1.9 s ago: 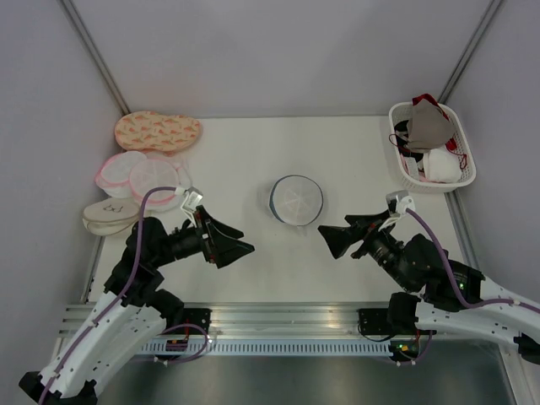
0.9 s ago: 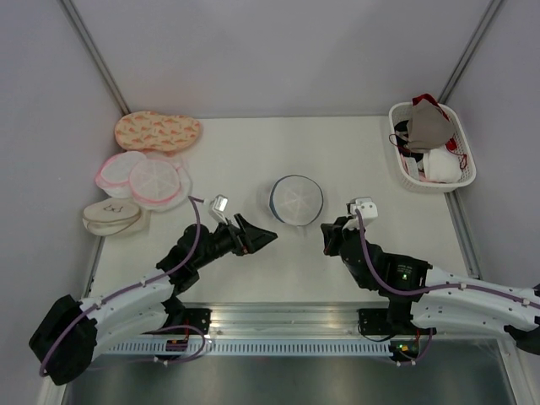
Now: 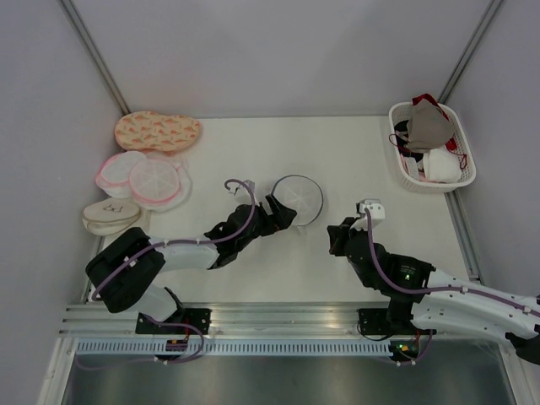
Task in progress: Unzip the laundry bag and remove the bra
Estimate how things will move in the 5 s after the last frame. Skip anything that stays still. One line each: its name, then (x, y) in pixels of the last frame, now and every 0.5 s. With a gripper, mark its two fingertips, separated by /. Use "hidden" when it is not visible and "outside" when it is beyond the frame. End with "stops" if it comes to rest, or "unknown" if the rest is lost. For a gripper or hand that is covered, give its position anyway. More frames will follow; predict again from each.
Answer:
white mesh laundry bag with blue-grey zipper: (295, 201) (292, 200) (287, 211) (283, 219) (282, 223) (280, 226) (279, 228) (279, 228) (279, 228) (282, 224) (298, 215)
robot's left gripper: (275, 218)/(295, 211) (286, 208)/(286, 208) (278, 212)/(278, 212) (276, 218)/(276, 218) (275, 218)/(275, 218) (274, 222)/(274, 222) (273, 224)/(273, 224) (273, 225)/(273, 225) (270, 227)/(270, 227) (270, 221)/(270, 221) (274, 201)/(287, 198)
robot's right gripper: (329, 226)/(329, 226) (328, 231)/(328, 231) (304, 246)/(318, 241) (294, 245)/(302, 241) (291, 244)/(300, 241) (292, 240)/(299, 237) (288, 241)/(294, 238) (288, 239)/(288, 239) (305, 237)/(305, 237) (316, 239)/(316, 239) (323, 237)/(323, 237)

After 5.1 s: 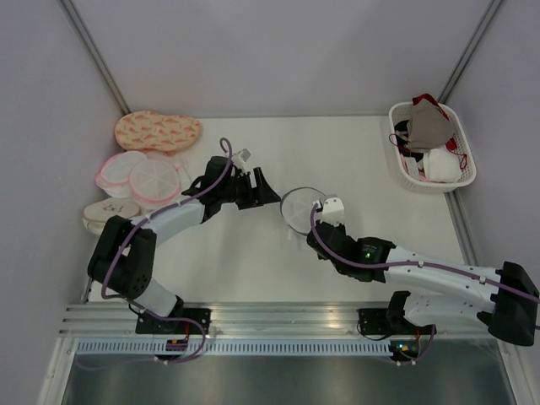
white mesh laundry bag with blue-grey zipper: (303, 212) (300, 216) (294, 221) (287, 221) (284, 219) (291, 210) (295, 217) (296, 242) (295, 242) (294, 241) (283, 229)
robot's left gripper: (264, 203)/(280, 199) (264, 239)/(279, 230) (279, 234)/(282, 231) (277, 224)/(277, 224) (274, 220)/(275, 220) (273, 206)/(289, 203) (249, 221)/(269, 212) (265, 248)/(280, 233) (275, 233)/(280, 227) (275, 228)/(275, 228) (270, 210)/(270, 210)
robot's right gripper: (321, 238)/(321, 238) (284, 248)/(284, 248) (279, 247)/(279, 247) (289, 249)/(289, 249) (307, 240)/(307, 240) (320, 223)/(320, 223) (301, 233)/(301, 233) (280, 243)/(280, 243) (279, 249)/(279, 249) (286, 250)/(286, 250) (311, 244)/(311, 244)

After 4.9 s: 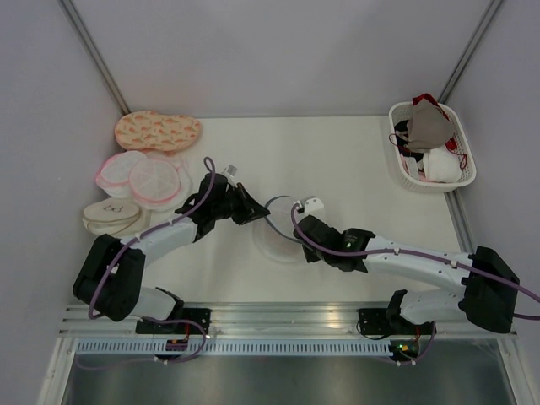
white mesh laundry bag with blue-grey zipper: (283, 230) (288, 224) (289, 226) (283, 237) (283, 240) (284, 235) (280, 225) (280, 222) (284, 221) (287, 220) (291, 220)
robot's left gripper: (268, 212)/(268, 212) (267, 196)/(284, 194) (243, 219)/(260, 209) (269, 230)/(283, 219) (286, 222)/(286, 222) (270, 213)/(270, 213) (260, 208)/(260, 208) (263, 211)/(263, 211) (244, 212)/(256, 203) (229, 224)/(242, 215) (227, 228)/(241, 219)
robot's right gripper: (308, 247)/(308, 247) (318, 238)/(318, 238) (292, 244)/(292, 244) (271, 251)/(271, 251) (276, 250)/(276, 250) (284, 255)/(284, 255) (301, 250)/(301, 250) (316, 236)/(316, 236) (300, 238)/(317, 231) (267, 228)/(276, 223) (276, 220)/(276, 220)

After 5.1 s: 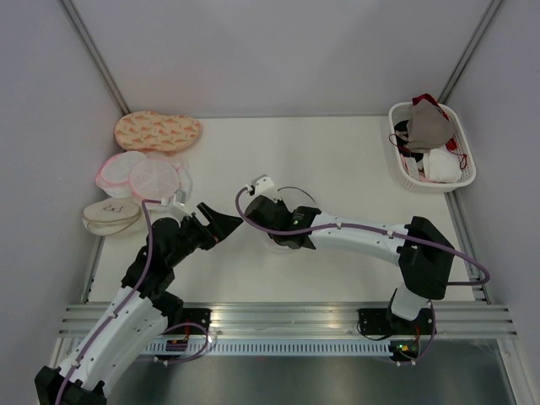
white mesh laundry bag with blue-grey zipper: (291, 219) (291, 221) (292, 223) (296, 224) (298, 226) (299, 229) (298, 230) (296, 231) (295, 233) (293, 237) (288, 241)
dusty pink bra: hidden hidden (289, 221) (289, 221) (287, 223) (285, 225) (284, 227) (285, 225) (326, 188) (390, 145) (428, 148)
robot's left gripper: (227, 228)/(241, 219) (229, 228)/(243, 219) (245, 212)/(262, 204) (272, 203)/(293, 202) (277, 213)/(277, 213) (272, 223)/(272, 223) (273, 222)/(273, 222) (272, 225)/(272, 225) (268, 230)/(268, 230) (261, 231)/(261, 231) (257, 234)/(257, 234)
robot's right gripper: (276, 219)/(276, 219) (323, 200)/(323, 200) (333, 214)/(360, 222) (323, 221)/(348, 225) (324, 222)/(341, 224) (291, 217)/(307, 216) (290, 221)/(298, 220) (290, 222)/(290, 222) (312, 180)/(312, 180) (412, 132)/(412, 132) (467, 130)/(467, 130)

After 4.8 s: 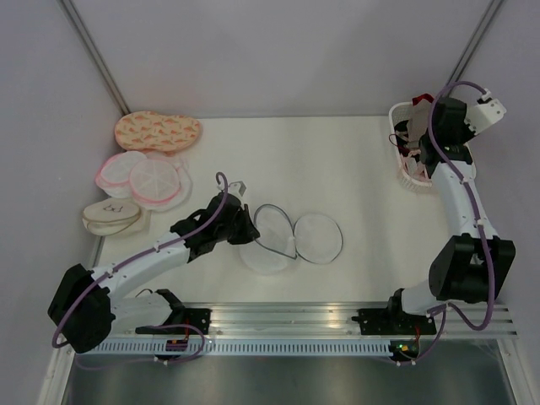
white mesh laundry bag with blue-grey zipper: (289, 240) (285, 243) (282, 245) (281, 243) (280, 242) (279, 242) (279, 244) (267, 227) (247, 244) (229, 268) (218, 279)
dusty pink bra: (424, 157) (436, 134) (441, 126) (449, 127) stops
robot's left gripper: (258, 234)/(258, 234) (255, 236)/(255, 236) (252, 237)/(252, 237) (253, 230)/(253, 230) (248, 229)/(248, 229) (248, 233)/(248, 233) (250, 237)/(250, 237) (250, 234)/(250, 234) (235, 233)/(253, 222) (225, 236)/(240, 221) (221, 241)/(235, 225)
robot's right gripper: (457, 132)/(457, 132) (469, 106)/(469, 106) (442, 120)/(451, 134) (394, 106)/(416, 124) (326, 216)/(349, 221) (324, 255)/(340, 261) (324, 256)/(324, 256) (296, 205)/(296, 205) (263, 228)/(263, 228) (248, 243)/(248, 243) (244, 259)/(244, 259)

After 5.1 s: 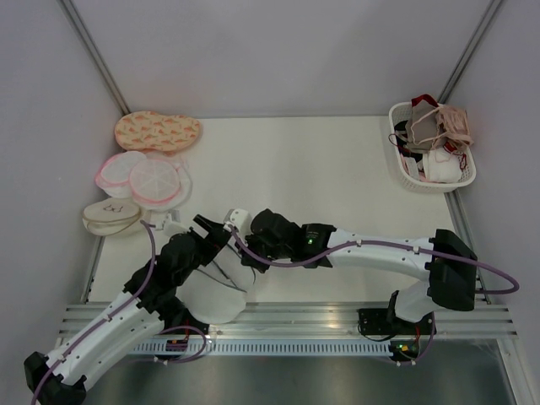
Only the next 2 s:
white mesh laundry bag with blue-grey zipper: (215, 281) (236, 272) (300, 216) (309, 198) (311, 194)
robot's left gripper: (219, 243)/(233, 226) (193, 224)/(204, 206) (188, 227)/(201, 209) (188, 228)/(200, 210) (190, 233)/(202, 216)
robot's right gripper: (243, 262)/(243, 262) (271, 233)/(271, 233) (339, 182)/(339, 182) (298, 207)/(299, 207) (273, 207)/(298, 191)

